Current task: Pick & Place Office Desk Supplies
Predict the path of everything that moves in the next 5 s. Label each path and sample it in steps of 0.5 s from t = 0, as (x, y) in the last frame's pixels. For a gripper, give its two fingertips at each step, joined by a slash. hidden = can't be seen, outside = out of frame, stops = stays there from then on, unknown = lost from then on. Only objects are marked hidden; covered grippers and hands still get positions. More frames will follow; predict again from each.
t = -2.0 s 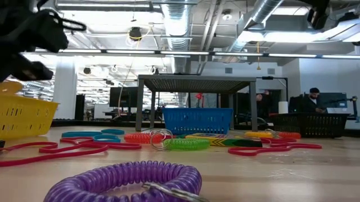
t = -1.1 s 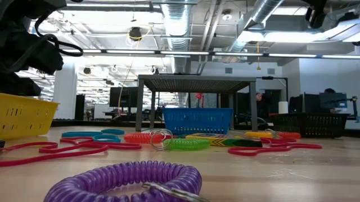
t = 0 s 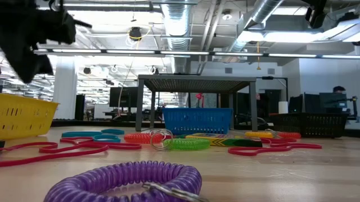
yellow spiral wrist coil: (259, 135) (259, 135) (259, 135) (259, 135) (259, 135) (259, 135) (259, 135) (258, 134) (258, 134) (263, 89) (247, 20)
robot's left gripper: (29, 81)/(18, 62) (119, 3)/outside (136, 6)/outside (137, 8)/outside (137, 8)/outside (137, 8)/outside (137, 7)/outside (137, 6)/outside (137, 6)/outside (137, 5)/outside outside
robot's right gripper: outside outside/(282, 4) (268, 34)/(267, 38) (258, 69)/(257, 75) (256, 101)/(252, 103) (257, 122)/(253, 123) (258, 134)/(254, 134) (264, 143)/(262, 142) (265, 140)/(264, 140) (260, 82)/(260, 83) (244, 10)/(244, 10)

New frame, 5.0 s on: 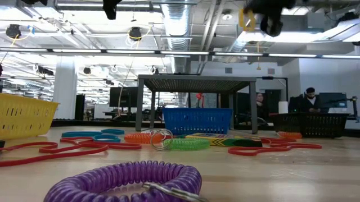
robot's right gripper: (244, 10)/(244, 10) outside outside outside outside outside outside outside outside outside outside

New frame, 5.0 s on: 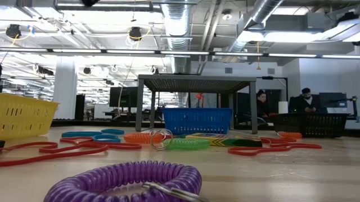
yellow spiral wrist coil: hidden (28, 30) (4, 72) (1, 99) hidden hidden hidden hidden hidden hidden hidden
robot's left gripper: outside (28, 31)/(28, 30) outside outside outside (1, 92)/outside (112, 32)/(109, 14) (135, 52)/(132, 36) (125, 82)/(123, 69) (94, 105)/(93, 101) (88, 127)/(86, 126)
robot's right gripper: outside outside outside outside outside outside outside outside outside/(298, 5) (291, 2)/(291, 13) (291, 1)/(291, 12)

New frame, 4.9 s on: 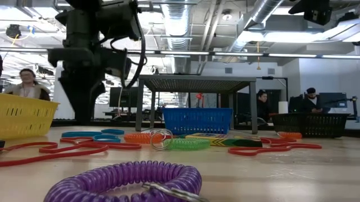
blue rubber band: (82, 135) (82, 135) (82, 135) (90, 115) (98, 96) (116, 52) hidden hidden hidden hidden hidden
robot's left gripper: (87, 124)/(85, 122) (92, 137)/(89, 137) (89, 140)/(89, 140) (87, 124)/(87, 124) (105, 87)/(105, 87) (155, 1)/(155, 1) outside outside outside outside outside
robot's right gripper: (291, 1)/(290, 13) outside/(288, 9) outside/(287, 7) outside/(286, 5) outside outside outside outside outside outside outside

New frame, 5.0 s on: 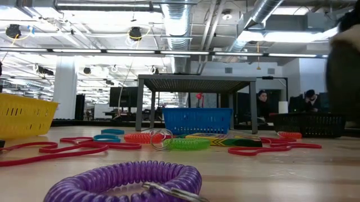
blue rubber band: hidden hidden hidden hidden (281, 35) (314, 74) (302, 105) (304, 111) (298, 111) hidden hidden
robot's right gripper: outside outside outside outside (287, 36)/(287, 36) (308, 76)/(308, 76) (300, 100)/(300, 100) (303, 111)/(305, 111) (287, 109)/(299, 113) (304, 113)/(315, 114) (307, 112)/(314, 113)

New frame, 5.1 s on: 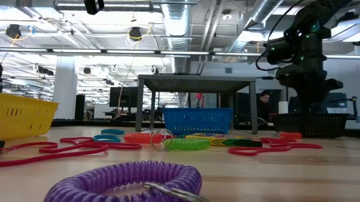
robot's left gripper: outside outside outside outside (150, 4)/outside (175, 59)/(182, 40) (201, 85)/(207, 72) (185, 104)/(192, 94) (182, 120)/(189, 112) (180, 127)/(187, 120) (179, 136)/(187, 130)
robot's right gripper: (306, 111)/(313, 113) (304, 109)/(311, 112) (282, 90)/(289, 97) (273, 3)/(271, 16) outside/(271, 5) outside/(276, 1) outside outside stops

